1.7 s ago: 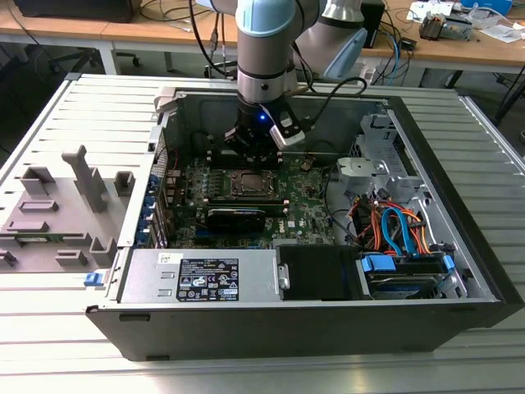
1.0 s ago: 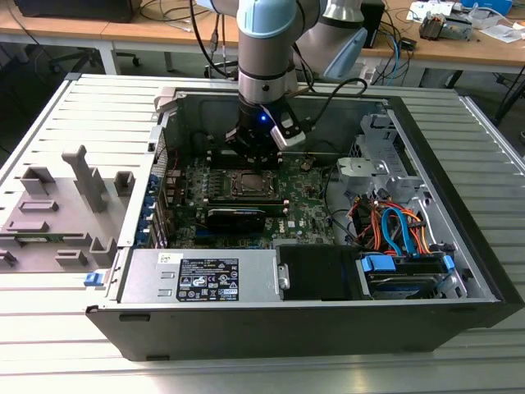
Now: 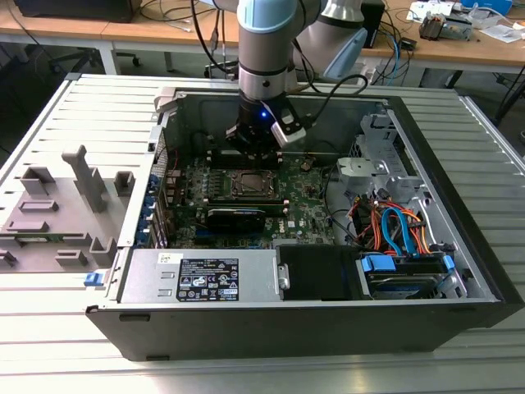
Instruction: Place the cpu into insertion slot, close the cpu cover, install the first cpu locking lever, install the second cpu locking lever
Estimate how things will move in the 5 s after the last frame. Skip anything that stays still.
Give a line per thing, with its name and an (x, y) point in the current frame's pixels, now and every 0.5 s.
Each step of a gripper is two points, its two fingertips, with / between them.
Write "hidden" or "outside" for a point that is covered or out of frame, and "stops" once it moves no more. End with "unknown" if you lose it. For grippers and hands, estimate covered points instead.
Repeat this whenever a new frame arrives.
gripper: (257, 167)/(257, 167) (257, 168)/(257, 168) (258, 171)/(257, 171) (258, 176)/(257, 176) (258, 180)/(258, 180) (258, 177)/(258, 177) (259, 174)/(258, 174) stops

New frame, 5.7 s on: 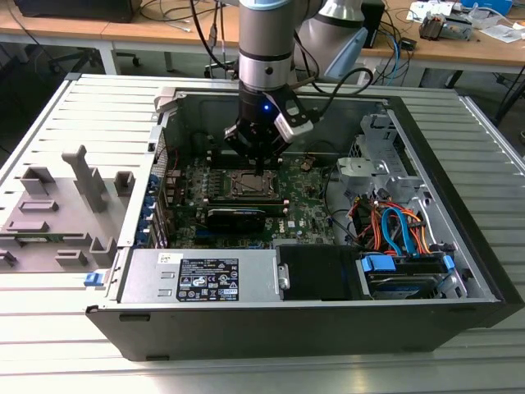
metal cpu locking lever: (269, 186) (269, 186) (269, 186) (269, 186) (267, 187) (264, 188) (260, 189) (257, 191) (253, 192) stops
gripper: (259, 173)/(258, 173) (259, 177)/(259, 177) (266, 181)/(265, 181) (269, 191)/(269, 191) (270, 197)/(269, 197) (266, 197)/(266, 197) (261, 197)/(260, 197) (251, 197)/(251, 197) (247, 196)/(246, 196) (238, 196)/(238, 196) (233, 197)/(232, 197)

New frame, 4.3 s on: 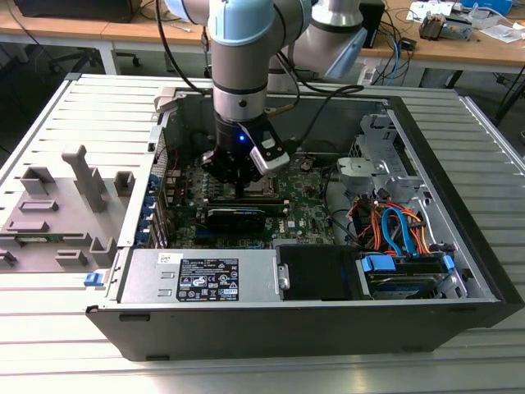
gripper: (242, 196)/(241, 196) (235, 197)/(234, 197) (230, 197)/(229, 197) stops

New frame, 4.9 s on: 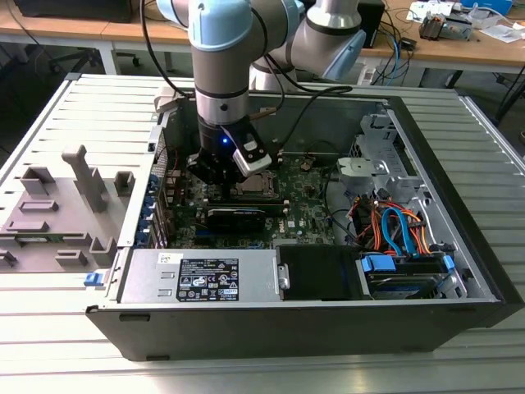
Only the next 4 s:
gripper: (227, 197)/(226, 197) (227, 198)/(227, 198) (228, 198)/(227, 198) (228, 195)/(227, 195) (238, 195)/(237, 195) (250, 192)/(249, 192) (252, 189)/(251, 189) (253, 184)/(253, 185) (256, 183)/(256, 183)

